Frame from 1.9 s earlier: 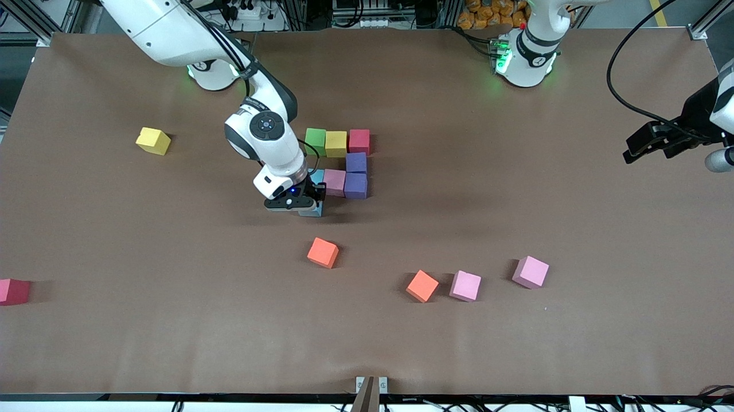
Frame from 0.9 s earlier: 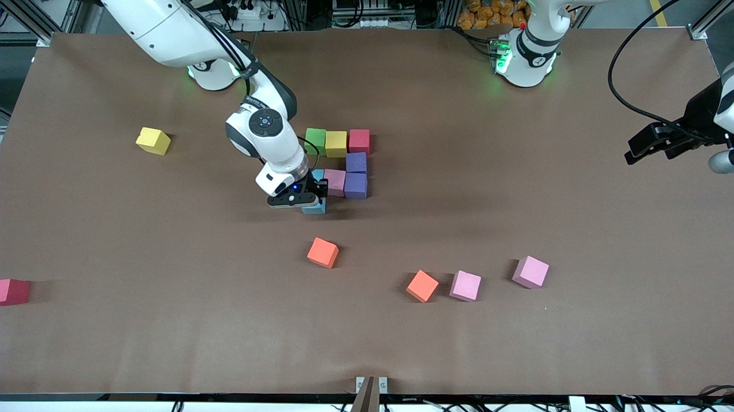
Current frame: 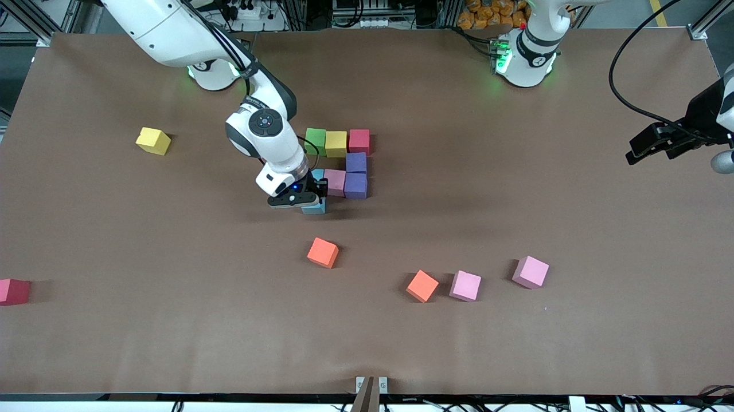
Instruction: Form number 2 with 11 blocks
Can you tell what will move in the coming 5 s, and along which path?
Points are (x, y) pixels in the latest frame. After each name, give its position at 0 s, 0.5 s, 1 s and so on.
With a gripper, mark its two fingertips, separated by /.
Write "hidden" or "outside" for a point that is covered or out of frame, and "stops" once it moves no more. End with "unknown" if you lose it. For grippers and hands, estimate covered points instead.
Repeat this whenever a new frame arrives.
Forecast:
robot's right gripper: (302, 204)/(319, 202) (296, 202)/(324, 200) (296, 204)/(325, 201) (296, 214)/(327, 211) (297, 229)/(329, 219) (306, 249)/(334, 233) (318, 258)/(340, 235) (317, 262)/(335, 236) (315, 267)/(332, 241) (315, 267)/(332, 242) (320, 264)/(332, 249)

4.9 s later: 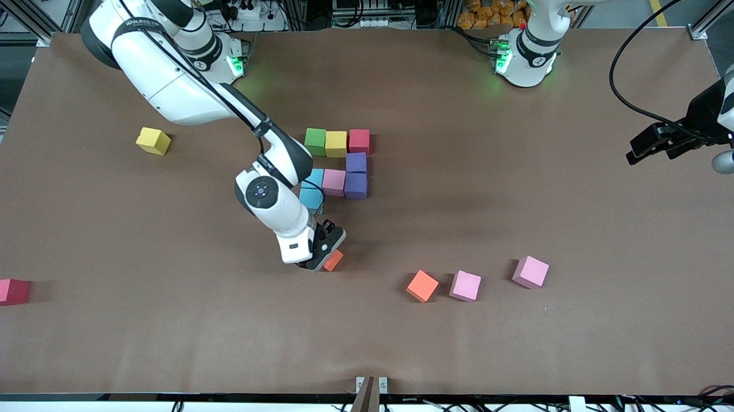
orange block: (327, 256) (319, 255) hidden hidden (299, 236) (303, 234) (304, 230) (303, 229) (306, 227) (309, 224) (311, 222)
robot's left gripper: (630, 161)/(666, 155) (630, 161)/(666, 155) (630, 161)/(666, 155) (630, 161)/(666, 155) (630, 161)/(666, 155) (629, 162)/(665, 156) (620, 177)/(654, 170) (603, 245)/(628, 231) (547, 296)/(558, 275) (541, 303)/(543, 277) (537, 293)/(541, 268)
robot's right gripper: (321, 264)/(332, 249) (301, 260)/(315, 248) (298, 237)/(314, 230) (294, 233)/(310, 228) (285, 241)/(302, 237) (291, 237)/(309, 234) (293, 233)/(310, 231) (292, 231)/(309, 229) (295, 229)/(312, 227) (298, 226)/(315, 225) (301, 224)/(317, 222)

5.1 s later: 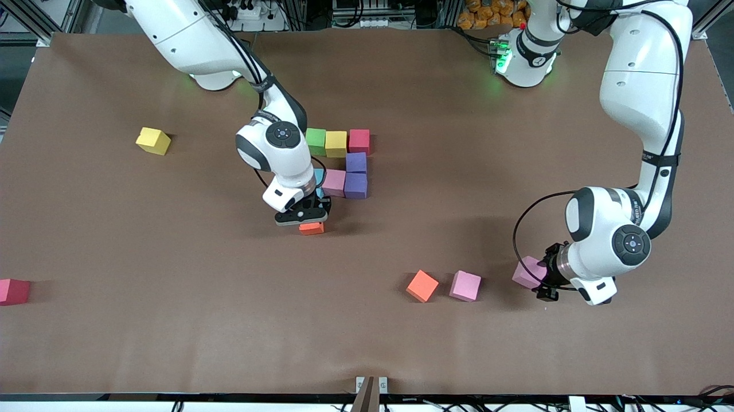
pink block: (530, 272) (530, 272) (530, 272) (530, 272) (529, 272) (530, 273) (533, 277) (518, 275) (459, 255) (408, 235) (373, 222)
robot's left gripper: (536, 291)/(541, 267) (535, 289)/(540, 265) (539, 290)/(544, 266) (537, 285)/(543, 261) (533, 285)/(538, 262) (529, 287)/(534, 265) (533, 290)/(540, 270) (526, 294)/(530, 272) (462, 273)/(464, 250) (404, 241)/(405, 220) (374, 231)/(375, 211)
robot's right gripper: (301, 224)/(318, 222) (301, 224)/(318, 222) (301, 224)/(318, 222) (294, 223)/(324, 220) (294, 225)/(324, 222) (288, 231)/(318, 228) (275, 237)/(307, 232) (238, 239)/(273, 230) (162, 226)/(203, 218) (128, 211)/(169, 204) (108, 174)/(151, 169)

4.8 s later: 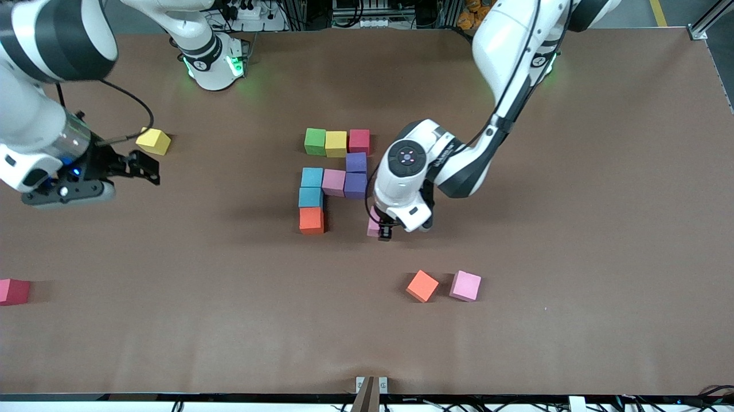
pink block: (380, 223) (363, 221) (353, 221) (346, 223) (344, 223) (343, 223) (339, 227) (336, 226) stops
robot's left gripper: (382, 234)/(383, 213) (364, 230)/(365, 210) (354, 230)/(355, 211) (347, 231)/(348, 212) (348, 232)/(347, 213) (344, 231)/(344, 213) (341, 234)/(341, 216) (335, 232)/(335, 214) stops
robot's right gripper: (114, 186)/(156, 180) (104, 165)/(149, 161) (122, 154)/(168, 152) (112, 156)/(156, 154) (109, 155)/(152, 154) (96, 147)/(141, 147) stops

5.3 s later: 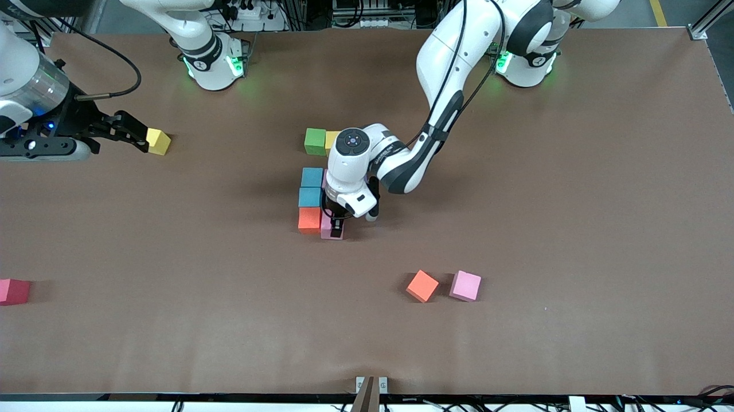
robot's left gripper: (334, 235)/(335, 215) (332, 235)/(333, 216) (330, 236)/(332, 216) (330, 239)/(331, 219) (334, 245)/(334, 224) (332, 239)/(333, 218) (327, 232)/(329, 211) (330, 230)/(331, 209) (347, 241)/(348, 219) (384, 267)/(386, 244) (421, 287)/(425, 263)

